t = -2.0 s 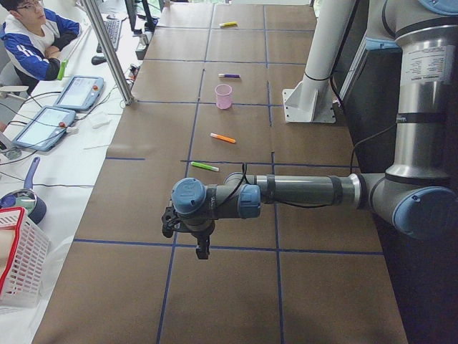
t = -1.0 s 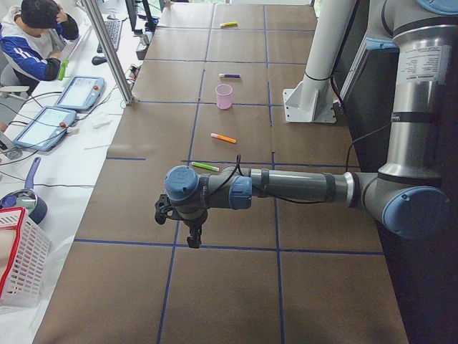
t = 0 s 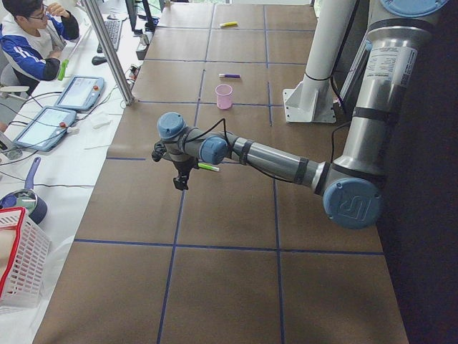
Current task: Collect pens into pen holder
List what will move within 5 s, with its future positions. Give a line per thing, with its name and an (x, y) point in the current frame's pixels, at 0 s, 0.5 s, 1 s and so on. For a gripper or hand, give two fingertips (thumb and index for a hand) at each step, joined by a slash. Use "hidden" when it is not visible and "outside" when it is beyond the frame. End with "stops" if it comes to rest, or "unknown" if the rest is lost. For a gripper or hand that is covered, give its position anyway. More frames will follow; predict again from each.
green highlighter pen: (205, 166) (205, 166) (205, 166) (205, 166) (205, 166) (205, 166) (202, 159) (195, 136) (188, 113) (188, 90) (202, 74)
human hand on the right: (49, 13)/(47, 9) (47, 17)/(47, 12) (46, 21)/(47, 16) (45, 24)/(47, 19) (43, 25)/(44, 19) stops
robot's left gripper: (186, 190)/(196, 171) (192, 170)/(201, 154) (194, 165)/(201, 151) (194, 170)/(200, 158) (196, 172)/(202, 160) (198, 172)/(204, 161) (201, 170)/(202, 165) (200, 159)/(201, 156) (180, 127)/(182, 125) (185, 87)/(187, 85) (199, 69)/(202, 67)

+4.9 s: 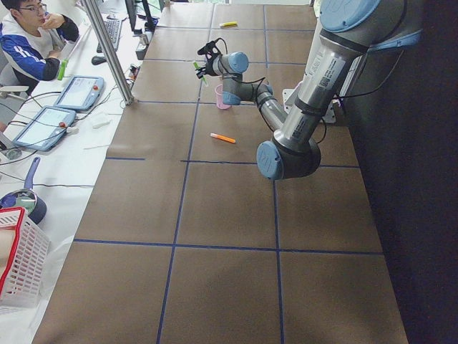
green highlighter pen: (200, 73) (207, 77) (214, 81) (218, 87) (221, 94) (223, 96) hidden hidden hidden hidden hidden
robot's left gripper: (197, 71)/(200, 70) (205, 73)/(207, 71) (212, 77)/(214, 75) (214, 81)/(217, 79) (213, 84)/(221, 76) (207, 80)/(219, 70) (189, 80)/(201, 69) (179, 89)/(190, 77) (179, 98)/(189, 86) stops
robot's right gripper: outside outside outside outside outside (225, 1)/outside (227, 6)/(226, 1) (229, 11)/(227, 6) (227, 16)/(224, 10) (224, 21)/(221, 15) (225, 25)/(222, 20)

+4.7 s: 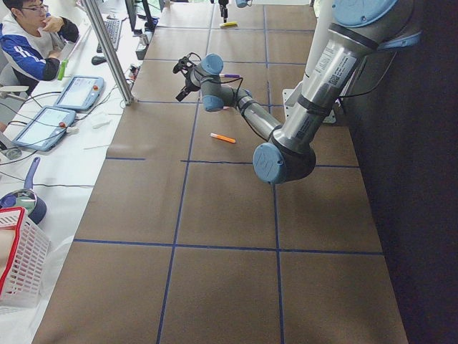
yellow highlighter pen: (228, 24) (228, 24) (228, 24) (228, 24) (223, 20) (217, 15) (212, 11) (201, 25) (205, 44) (212, 61) (218, 73)
robot's left gripper: (178, 99)/(189, 88) (178, 100)/(189, 88) (178, 100)/(189, 88) (178, 100)/(189, 88) (178, 100)/(189, 88) (183, 110)/(194, 98) (194, 127)/(202, 114) (203, 134)/(211, 122) stops
robot's right gripper: (224, 23)/(221, 17) (225, 26)/(222, 21) (224, 27)/(221, 22) (222, 26)/(222, 25) (221, 26)/(220, 25) (212, 20)/(212, 19) (202, 10)/(201, 9) (191, 19)/(190, 18) (197, 42)/(196, 41) (209, 63)/(208, 62) (209, 70)/(208, 69)

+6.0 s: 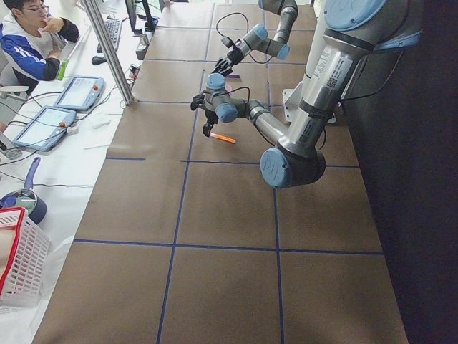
orange highlighter pen: (223, 138) (223, 138) (223, 138) (223, 138) (223, 138) (223, 138) (223, 138) (223, 134) (222, 128) (217, 110) (214, 90)
robot's left gripper: (208, 137)/(215, 125) (210, 137)/(217, 125) (210, 137)/(217, 125) (212, 140)/(219, 128) (213, 141)/(219, 130) (214, 140)/(218, 134) (216, 141)/(219, 134) (217, 138)/(218, 136) (215, 129)/(217, 127) (208, 106)/(209, 103) (204, 80)/(206, 78)
robot's right gripper: (212, 80)/(210, 76) (215, 75)/(209, 68) (210, 62)/(207, 57) (210, 46)/(211, 40) (211, 44)/(212, 37) (210, 43)/(212, 36) (210, 43)/(212, 36) (210, 42)/(212, 36) (211, 41)/(212, 35) (213, 42)/(215, 36) (216, 47)/(219, 40)

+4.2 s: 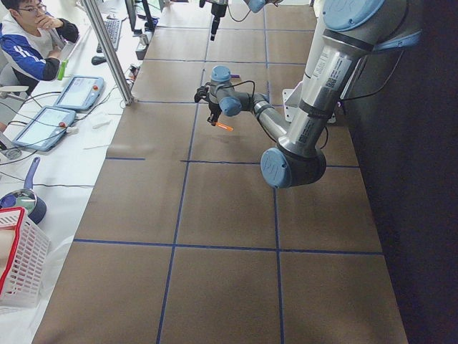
orange highlighter pen: (221, 125) (215, 101) (214, 87) (215, 81) (216, 82) (217, 83) (219, 85) (220, 87) hidden hidden hidden
robot's left gripper: (212, 122)/(214, 120) (206, 95)/(208, 93) (204, 76)/(206, 73) (207, 71)/(209, 68) (209, 70)/(211, 68) (211, 78)/(213, 76) (213, 80)/(215, 78) (210, 84)/(220, 74) (205, 82)/(216, 71) (193, 83)/(204, 71) (183, 96)/(196, 83)
robot's right gripper: (212, 41)/(214, 35) (214, 43)/(216, 37) (217, 48)/(220, 41) (219, 49)/(219, 41) (219, 50)/(219, 42) (220, 50)/(219, 43) (220, 51)/(220, 43) (220, 51)/(220, 43) (222, 54)/(222, 46) (225, 63)/(225, 54) (222, 76)/(223, 68)

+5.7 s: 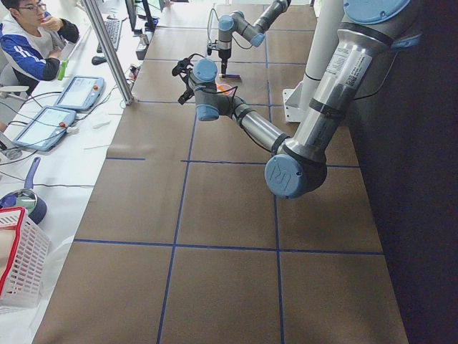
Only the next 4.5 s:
purple highlighter pen: (229, 75) (229, 75) (229, 75) (229, 75) (226, 70) (220, 61) (214, 51) (214, 55) (218, 66) (221, 75)
human hand on the right: (41, 27)/(41, 20) (41, 27)/(41, 20) (40, 27)/(41, 21) (40, 27)/(41, 21) (38, 24)/(37, 18) (38, 24)/(37, 18) (38, 24)/(37, 19) (37, 24)/(35, 18) (35, 24)/(33, 18) (34, 24)/(31, 17)
robot's left gripper: (184, 101)/(197, 89) (184, 102)/(197, 90) (183, 104)/(197, 92) (184, 105)/(198, 93) (183, 107)/(197, 95) (182, 117)/(196, 105) (181, 125)/(194, 113) (182, 134)/(195, 122) (184, 142)/(197, 129) (185, 144)/(197, 131)
robot's right gripper: (222, 78)/(223, 70) (222, 79)/(223, 71) (222, 79)/(223, 73) (223, 77)/(223, 76) (220, 73)/(220, 71) (212, 56)/(212, 55) (202, 42)/(201, 42) (212, 53)/(212, 53) (216, 64)/(215, 63) (213, 75)/(212, 74)

